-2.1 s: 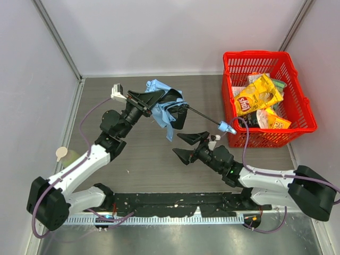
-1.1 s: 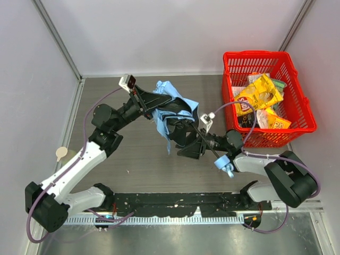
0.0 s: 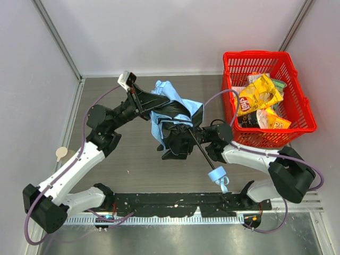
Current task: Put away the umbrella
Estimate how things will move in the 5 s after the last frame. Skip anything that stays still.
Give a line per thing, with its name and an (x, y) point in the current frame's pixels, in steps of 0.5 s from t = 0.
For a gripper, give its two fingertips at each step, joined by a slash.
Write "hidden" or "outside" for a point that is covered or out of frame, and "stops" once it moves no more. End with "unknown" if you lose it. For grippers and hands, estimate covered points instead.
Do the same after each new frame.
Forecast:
blue and black folding umbrella: (179, 118) (177, 113) (168, 110) (179, 108) (156, 108) (157, 103) (139, 104) (136, 108) (140, 113) stops
robot's left gripper: (172, 101)/(169, 98) (169, 95)/(168, 92) (160, 91)/(161, 89) (177, 90)/(177, 87) (148, 93)/(146, 92) (148, 85)/(148, 84) (129, 86)/(129, 87) (130, 94)/(132, 94) (132, 101)/(134, 100) (133, 102)/(134, 99) (136, 101)/(136, 98)
robot's right gripper: (162, 157)/(157, 149) (161, 155)/(161, 154) (168, 146)/(168, 146) (163, 151)/(163, 151) (174, 136)/(174, 136) (173, 135)/(175, 135) (190, 139)/(190, 139) (175, 137)/(175, 137) (168, 120)/(168, 120) (158, 143)/(164, 131) (150, 148)/(150, 148)

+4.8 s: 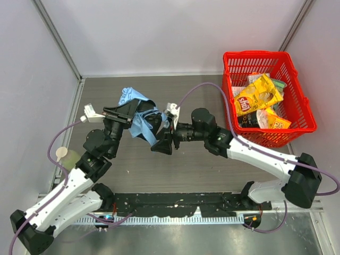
blue and black folding umbrella: (143, 114) (140, 111) (139, 106) (140, 104) (140, 103) (141, 106) (146, 106) (150, 110) (149, 113) (148, 113) (146, 112)
robot's left gripper: (136, 101)/(137, 99) (133, 98)/(133, 94) (133, 96)/(133, 94) (134, 93)/(135, 90) (131, 91)/(130, 88) (133, 95)/(133, 92) (140, 95)/(139, 92) (143, 101)/(141, 97) (140, 102)/(139, 98) (142, 101)/(143, 98) (142, 101)/(144, 99)
robot's right gripper: (151, 149)/(153, 139) (141, 152)/(141, 152) (139, 113)/(139, 113) (140, 131)/(140, 131) (168, 128)/(168, 128) (164, 129)/(164, 129) (152, 146)/(152, 146) (161, 132)/(161, 132) (153, 146)/(153, 146) (146, 152)/(147, 151) (147, 135)/(156, 129)

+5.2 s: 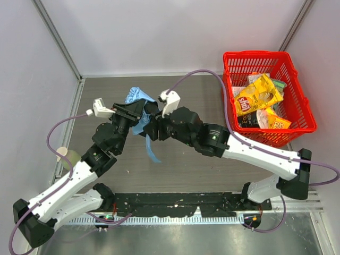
blue and black folding umbrella: (146, 113) (144, 114) (143, 118) (141, 115) (140, 111) (140, 109) (143, 112) (148, 125) (154, 141) (155, 151) (158, 153)
robot's left gripper: (141, 101)/(143, 99) (139, 103)/(141, 100) (138, 107)/(140, 104) (133, 103)/(133, 100) (129, 100)/(129, 98) (128, 96)/(127, 94) (135, 102)/(132, 99) (136, 117)/(134, 113) (143, 141)/(144, 136) (145, 153)/(147, 150) (147, 150)/(149, 147)
robot's right gripper: (144, 128)/(153, 124) (144, 121)/(148, 120) (141, 123)/(141, 123) (138, 121)/(139, 122) (144, 133)/(144, 133) (143, 139)/(143, 139) (145, 135)/(145, 135) (152, 127)/(152, 127) (155, 135)/(155, 135) (160, 144)/(160, 144) (163, 148)/(163, 148)

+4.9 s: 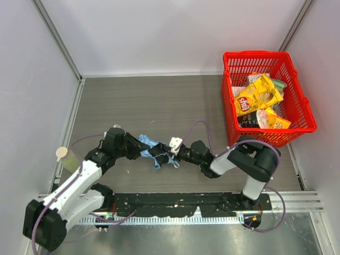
blue and black folding umbrella: (158, 152) (156, 161) (154, 164) (155, 164) (155, 164) (155, 164) (154, 164) (154, 165) (155, 163) (159, 159) (162, 157)
robot's left gripper: (146, 150)/(148, 147) (146, 156)/(149, 153) (145, 157)/(148, 155) (145, 157)/(148, 155) (145, 157)/(148, 155) (145, 157)/(148, 155) (145, 158)/(148, 155) (144, 158)/(147, 156) (146, 157)/(149, 155) (149, 155)/(153, 152) (153, 151)/(157, 149)
robot's right gripper: (163, 147)/(163, 147) (164, 153)/(164, 152) (170, 145)/(173, 141) (170, 141)/(180, 140) (166, 158)/(171, 162) (167, 157)/(170, 161) (164, 153)/(166, 156) (164, 151)/(164, 152) (160, 146)/(160, 146) (158, 142)/(158, 142) (160, 139)/(160, 139)

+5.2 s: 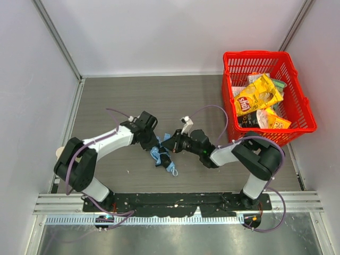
blue and black folding umbrella: (163, 156) (160, 167) (159, 170) (159, 170) (161, 171) (163, 172) (164, 170) stops
robot's left gripper: (154, 151)/(158, 149) (156, 161)/(160, 159) (156, 163)/(160, 161) (155, 163)/(159, 161) (156, 164)/(159, 162) (158, 166)/(161, 163) stops
robot's right gripper: (161, 142)/(162, 142) (156, 160)/(156, 159) (152, 163)/(152, 163) (151, 164)/(151, 164) (152, 166)/(153, 165) (159, 167)/(159, 167) (156, 169)/(156, 169) (151, 186)/(152, 183) (150, 178)/(153, 171) (158, 175)/(168, 165) (158, 170)/(169, 160)

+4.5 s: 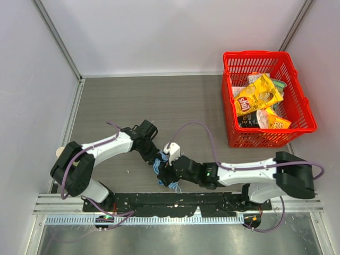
robot's left gripper: (159, 165)/(162, 163) (159, 165)/(162, 162) (158, 164)/(160, 162) (146, 167)/(158, 155) (145, 166)/(153, 155) (149, 165)/(157, 151) (153, 161)/(158, 149) (155, 158)/(157, 154) (159, 159)/(161, 155) stops
robot's right gripper: (158, 175)/(169, 165) (158, 170)/(169, 161) (160, 166)/(164, 162) (156, 166)/(161, 162) (157, 165)/(161, 162) (156, 164)/(160, 161) (157, 163)/(160, 160) (157, 162)/(161, 159) (162, 162)/(170, 159) (178, 146)/(187, 147) (180, 156)/(185, 157)

